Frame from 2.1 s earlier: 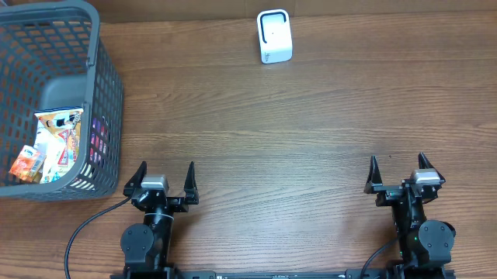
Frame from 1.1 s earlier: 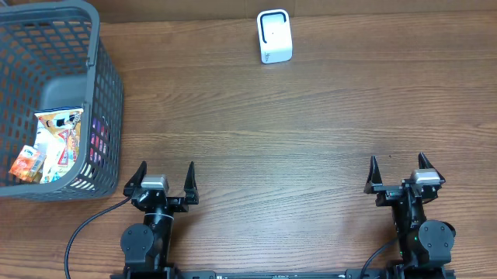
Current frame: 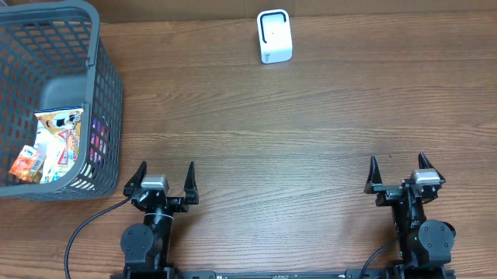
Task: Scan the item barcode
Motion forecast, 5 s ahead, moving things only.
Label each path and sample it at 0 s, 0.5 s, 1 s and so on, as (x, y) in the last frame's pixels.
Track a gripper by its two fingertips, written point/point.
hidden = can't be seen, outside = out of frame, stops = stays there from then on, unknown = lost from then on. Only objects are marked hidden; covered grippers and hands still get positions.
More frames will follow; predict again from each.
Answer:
yellow snack bag: (60, 145) (60, 145) (60, 145) (60, 145) (60, 145) (60, 145) (60, 145) (61, 144) (62, 143) (48, 116) (31, 85)
robot's left gripper: (147, 163)/(188, 164) (166, 152)/(204, 165) (142, 145)/(191, 159) (87, 83)/(148, 84) outside outside/(9, 83) (18, 126)/(55, 98) (46, 143)/(80, 119) (64, 155)/(96, 134) (76, 146)/(77, 146) (36, 89)/(36, 89)

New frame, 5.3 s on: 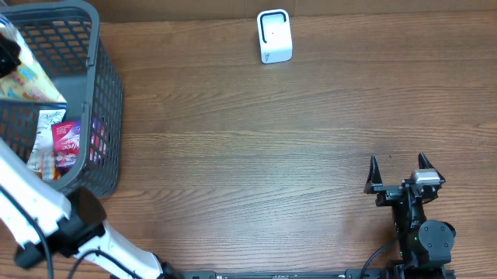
yellow snack bag: (22, 68) (151, 54) (247, 112) (260, 140) (259, 144) stops
pink and purple Carefree pack: (78, 143) (78, 143) (78, 143) (78, 143) (78, 143) (78, 143) (78, 143) (78, 143) (79, 144) (73, 140) (66, 87)
robot's left gripper: (12, 48)/(12, 48) (162, 40)/(162, 40) (270, 103)/(270, 103) (250, 127)/(275, 132) (192, 68)/(232, 63) outside/(17, 68) (5, 138)/(37, 103) (59, 148)/(92, 123) (74, 157)/(106, 138) (84, 147)/(84, 147) (32, 71)/(32, 70)

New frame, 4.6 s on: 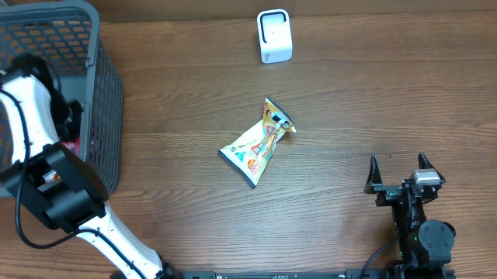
pink and purple Carefree pack: (71, 139) (84, 84) (172, 69) (220, 109) (228, 123) stops
robot's left gripper: (78, 137)/(78, 137) (26, 60)/(26, 60) (170, 66)/(170, 66) (227, 110)/(227, 110) (234, 129)/(255, 128) (225, 55)/(254, 50) (6, 61)/(53, 30) outside/(26, 105) (30, 167)/(66, 142) (46, 179)/(78, 164) (62, 170)/(76, 164)

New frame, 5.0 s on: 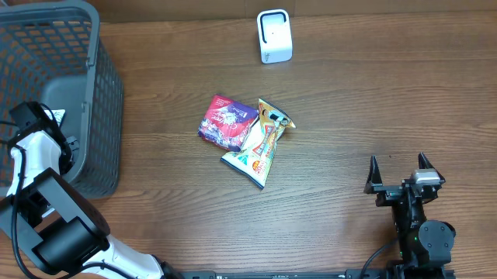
small orange packet: hidden hidden (56, 98) (103, 110) hidden hidden (74, 115) (74, 115) (74, 115) (87, 105) (128, 73)
robot's left gripper: (62, 170)/(76, 164) (72, 166)/(73, 166) (41, 96)/(41, 96) (134, 57)/(134, 57) (70, 42)/(99, 34) outside/(22, 55) (32, 105)/(66, 91) (60, 116)/(90, 107) (75, 116)/(92, 111) (82, 113)/(83, 113) (39, 47)/(40, 46)

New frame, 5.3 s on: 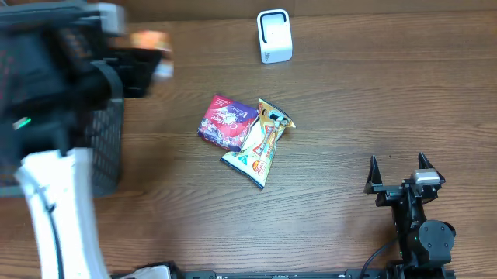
yellow snack bag: (259, 145) (268, 144) (279, 142) (283, 142) stops
pink and purple Carefree pack: (228, 123) (230, 121) (234, 119) stops
small orange packet: (153, 54) (239, 85) (294, 110) (330, 98) (345, 123) (355, 139) (359, 141) stops
robot's left gripper: (172, 61)/(174, 61) (270, 114)/(271, 114) (305, 123)/(306, 123) (328, 99)/(329, 100) (335, 114)/(348, 117) (302, 90)/(336, 95) (148, 31)/(196, 30) (7, 111)/(54, 87) (24, 122)/(67, 109) (35, 130)/(74, 122) (28, 139)/(65, 129)

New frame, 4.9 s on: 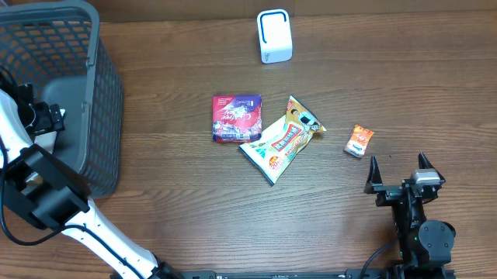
small orange packet: (359, 141) (359, 141) (359, 141) (359, 141) (359, 141) (359, 141) (366, 145) (370, 147) stops
white tube with gold cap: (43, 146) (44, 145) (51, 100) (47, 47) (174, 75) (339, 126) (345, 143) (349, 146) stops
robot's left gripper: (25, 139)/(62, 129) (53, 150)/(73, 144) (73, 142)/(74, 141) (38, 35)/(39, 34) (242, 50)/(243, 50) (337, 128)/(338, 128) (316, 114)/(334, 116) (231, 42)/(271, 40) (65, 55)/(105, 31) (54, 126)/(90, 95) (58, 131)/(94, 99)
robot's right gripper: (373, 157)/(417, 154) (373, 157)/(417, 154) (373, 157)/(417, 154) (373, 157)/(417, 154) (373, 157)/(417, 154) (373, 157)/(417, 154) (373, 157)/(417, 154) (373, 157)/(417, 154) (373, 157)/(417, 154) (340, 176)/(378, 151) (341, 186)/(373, 148)

